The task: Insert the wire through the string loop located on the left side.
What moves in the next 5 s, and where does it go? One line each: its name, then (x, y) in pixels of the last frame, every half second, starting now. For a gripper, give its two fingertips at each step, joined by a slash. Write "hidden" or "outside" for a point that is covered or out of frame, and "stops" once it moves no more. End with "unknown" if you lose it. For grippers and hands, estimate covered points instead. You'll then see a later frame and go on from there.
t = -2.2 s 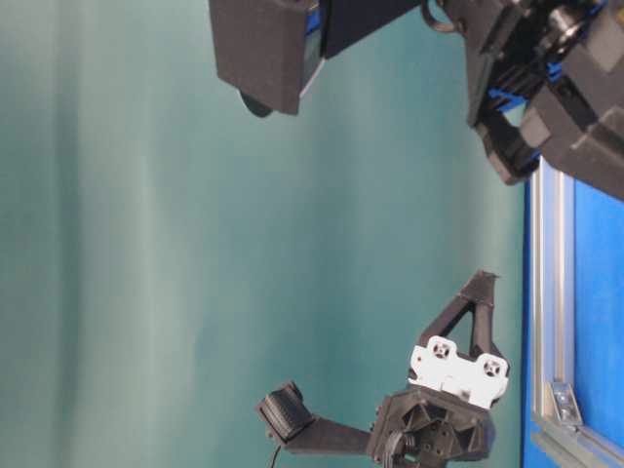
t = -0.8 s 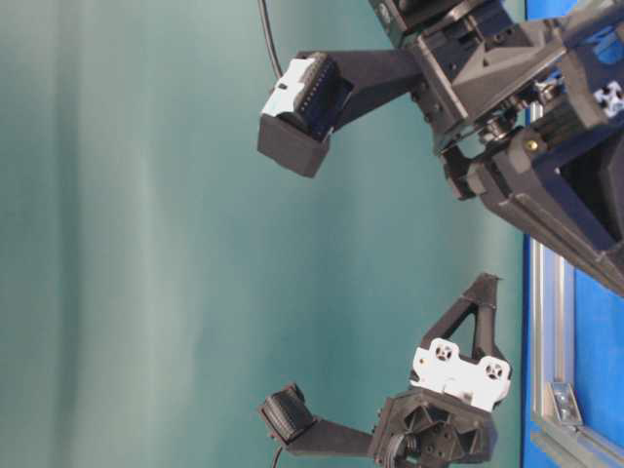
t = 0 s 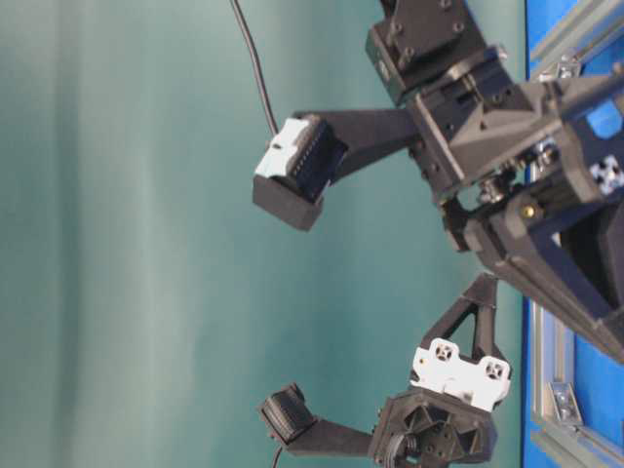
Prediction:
left gripper: (500, 278)/(494, 276) (500, 278)/(494, 276) (500, 278)/(494, 276) (500, 278)/(494, 276) (500, 278)/(494, 276) (500, 278)/(494, 276) (500, 278)/(494, 276) (502, 292)/(497, 290) (514, 359)/(508, 357) outside outside

